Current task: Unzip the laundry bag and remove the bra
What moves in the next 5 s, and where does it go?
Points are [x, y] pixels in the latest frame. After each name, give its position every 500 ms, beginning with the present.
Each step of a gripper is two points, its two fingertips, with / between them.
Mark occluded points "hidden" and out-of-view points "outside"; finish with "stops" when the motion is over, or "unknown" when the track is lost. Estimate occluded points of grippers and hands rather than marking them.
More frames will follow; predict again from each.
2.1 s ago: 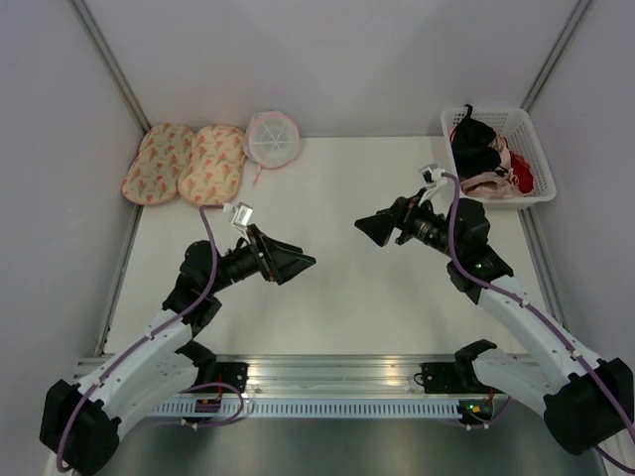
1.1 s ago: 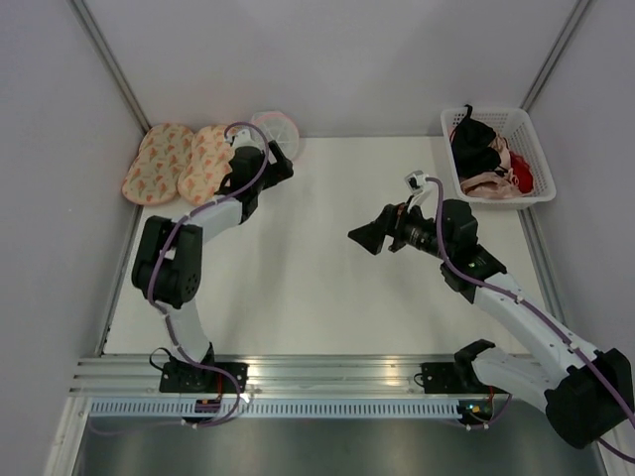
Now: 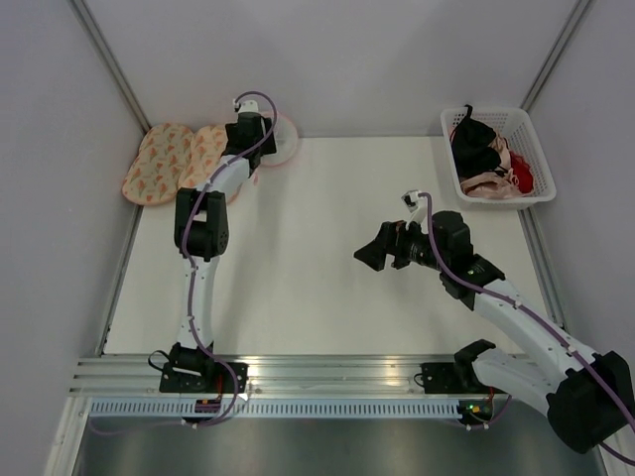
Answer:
white mesh laundry bag with pink trim: [271, 140] [291, 144] [299, 206] [304, 244] [302, 252] [302, 252] [305, 255] [317, 258] [335, 258] [334, 256] [330, 266]
robot's left gripper: [244, 148]/[269, 144] [287, 154]/[287, 154] [299, 208]/[299, 208] [298, 241]/[298, 241] [295, 255]/[295, 255] [296, 257]/[296, 257] [297, 261]/[297, 261] [308, 266]/[308, 266] [320, 269]/[327, 269] [274, 261]/[296, 255] [294, 296]/[306, 280]
robot's right gripper: [356, 254]/[377, 247] [358, 251]/[378, 245] [355, 240]/[377, 235] [325, 277]/[340, 269] [310, 283]/[323, 277] [304, 279]/[312, 275] [311, 279]/[311, 279] [353, 274]/[353, 274] [377, 250]/[377, 250] [362, 269]/[362, 269] [323, 291]/[323, 291]

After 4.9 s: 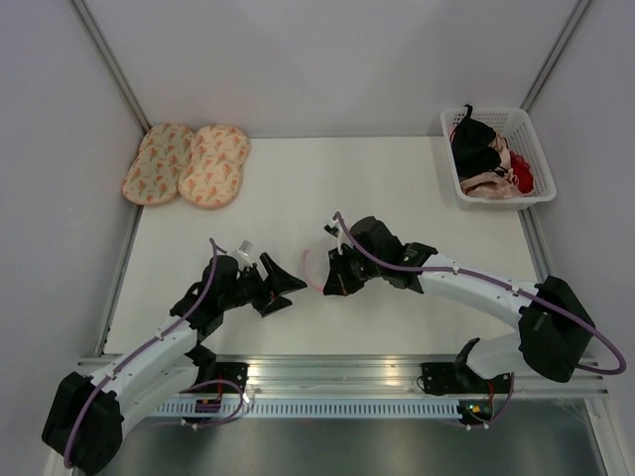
robot's left gripper: [291, 300]/[305, 283] [309, 294]/[319, 275] [316, 280]/[316, 280] [313, 274]/[313, 274] [324, 279]/[324, 279] [304, 272]/[326, 272] [301, 284]/[321, 272] [313, 293]/[330, 278] [321, 274]/[321, 274] [314, 276]/[314, 276] [317, 278]/[317, 278]
robot's right gripper: [324, 292]/[324, 292] [321, 290]/[321, 290] [322, 289]/[322, 289] [344, 296]/[344, 296] [381, 258]/[381, 258] [384, 245]/[384, 245] [341, 286]/[341, 286] [329, 290]/[329, 290] [333, 293]/[333, 293] [364, 297]/[364, 297] [375, 263]/[375, 263]

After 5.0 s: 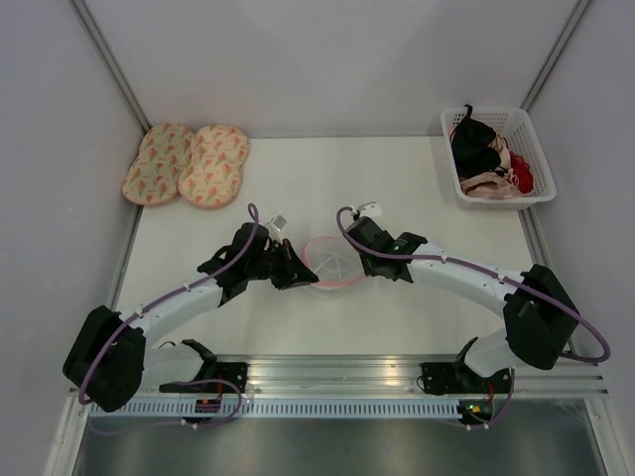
white mesh laundry bag with pink trim: [332, 267] [341, 267] [341, 268] [341, 268] [343, 268] [346, 267] [341, 273] [343, 273] [346, 272] [349, 271] [360, 270]
robot's left gripper: [317, 279]/[317, 278] [290, 272]/[313, 262] [299, 270]/[321, 259] [314, 258]/[321, 255] [317, 266]/[317, 266] [308, 273]/[308, 273] [311, 285]/[311, 285] stops
robot's right gripper: [375, 262]/[375, 262] [385, 259]/[385, 259] [387, 264]/[387, 264] [386, 265]/[386, 265] [387, 264]/[387, 264] [392, 262]/[392, 262] [342, 258]/[368, 249] [312, 278]/[335, 264] [336, 274]/[336, 274] [387, 243]/[411, 239] [336, 279]/[359, 268]

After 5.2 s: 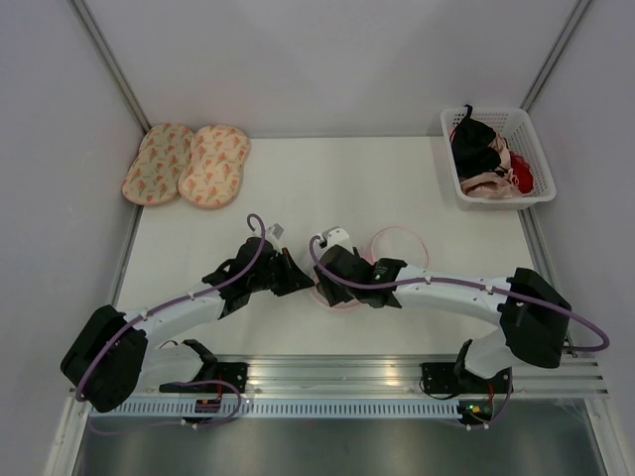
white mesh laundry bag with pink trim: [365, 269] [364, 272] [354, 293] [355, 298] [364, 288] [364, 288] [360, 287] [352, 290] [320, 273] [322, 235] [332, 262]
taupe bra: [340, 280] [339, 284] [336, 272] [352, 217] [369, 167] hidden [493, 127] [486, 133] [492, 131] stops
robot's left gripper: [313, 282]/[313, 282] [313, 282]/[313, 282] [312, 284]/[312, 284] [311, 285]/[311, 285] [310, 286]/[310, 286] [309, 291]/[309, 291] [308, 290]/[308, 290] [304, 286]/[304, 286] [302, 271]/[302, 271] [329, 185]/[329, 185] [307, 226]/[307, 226]
robot's right gripper: [329, 291]/[348, 282] [338, 294]/[338, 294] [312, 271]/[312, 271] [335, 202]/[335, 202] [394, 94]/[394, 94] [523, 74]/[523, 74] [520, 114]/[520, 114] [483, 98]/[509, 115] [411, 134]/[447, 146] [427, 182]/[464, 193] [423, 195]/[459, 204]

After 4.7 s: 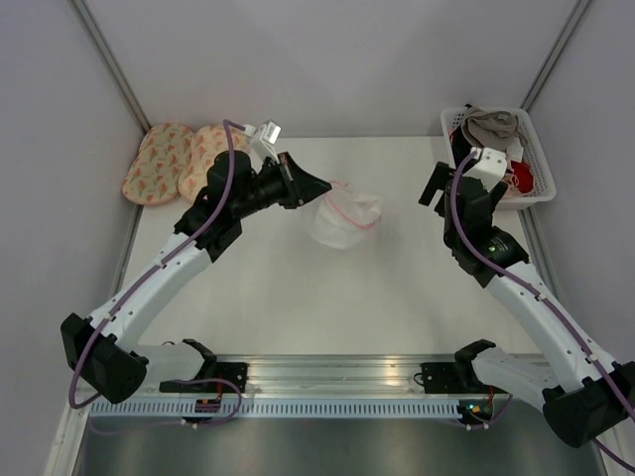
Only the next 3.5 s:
white mesh laundry bag with pink trim: [344, 215] [324, 293] [325, 298] [330, 290] [340, 268] [342, 254] [295, 290] [288, 295]
robot's left gripper: [330, 185]/[330, 185] [301, 284]/[301, 284] [295, 300]/[295, 300] [294, 295]/[294, 295] [279, 289]/[301, 283] [257, 275]/[280, 267] [243, 282]/[267, 272] [239, 283]/[262, 272]
robot's right gripper: [434, 183]/[471, 195] [397, 237]/[429, 242] [370, 276]/[397, 281] [368, 292]/[376, 295] [384, 259]/[384, 259] [397, 229]/[397, 229] [305, 295]/[321, 279] [305, 295]/[330, 272]

